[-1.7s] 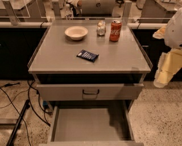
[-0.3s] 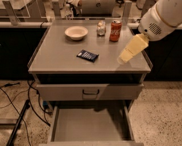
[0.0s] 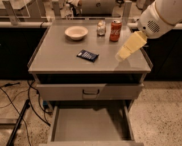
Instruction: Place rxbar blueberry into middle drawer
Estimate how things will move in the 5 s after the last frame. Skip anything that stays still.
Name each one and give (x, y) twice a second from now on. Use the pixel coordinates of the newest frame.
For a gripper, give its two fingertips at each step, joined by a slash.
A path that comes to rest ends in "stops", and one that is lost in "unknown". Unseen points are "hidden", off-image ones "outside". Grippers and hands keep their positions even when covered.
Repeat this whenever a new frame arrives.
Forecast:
gripper with yellow fingers: (118, 59)/(130, 27) (117, 60)/(129, 29) (113, 64)/(125, 33) (102, 65)/(115, 37) (92, 64)/(105, 38) (85, 64)/(98, 39) (86, 65)/(98, 40) (82, 65)/(95, 42) (79, 66)/(92, 43) stops

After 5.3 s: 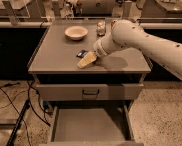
dark blue snack bar: (88, 56) (88, 56) (88, 56) (88, 56) (88, 56) (88, 55) (89, 54) (89, 52) (87, 52) (89, 52) (92, 57)
gripper with yellow fingers: (79, 66)/(93, 43) (80, 66)/(94, 43) (81, 65)/(94, 43) (82, 65)/(94, 44) (82, 64)/(94, 45) (84, 62)/(92, 47) (87, 57)/(90, 51) (86, 55)/(90, 49) (86, 55)/(88, 48) (88, 56)/(91, 49) (91, 60)/(93, 52)

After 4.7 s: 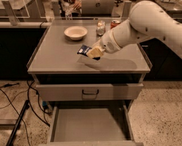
dark blue snack bar: (89, 53) (93, 59) (95, 62) (98, 64) (102, 74) (104, 88) (101, 97) (100, 103) (99, 109) (98, 116) (98, 119)
gripper with yellow fingers: (88, 56)/(92, 49) (92, 62)/(94, 54) (94, 65)/(96, 56) (96, 68)/(99, 59) (101, 79)/(102, 68) (102, 92)/(103, 81) (100, 102)/(100, 91) (98, 107)/(99, 96) (98, 114)/(98, 103) (97, 120)/(97, 109) (97, 123)/(97, 113)

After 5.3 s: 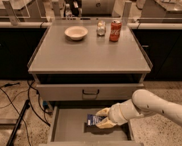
dark blue snack bar: (98, 121) (98, 119) (100, 118) (100, 118) (100, 119) (97, 122) (97, 123) (97, 125) (98, 125) (98, 126) (98, 127)
gripper with yellow fingers: (97, 125)/(97, 115) (98, 124)/(97, 113) (99, 123)/(99, 112) (99, 123)/(99, 113) (99, 123)/(99, 113) (97, 125)/(97, 116) (96, 127)/(96, 117) (97, 128)/(97, 119) (97, 129)/(97, 119) (97, 130)/(97, 120) (99, 135)/(98, 117)

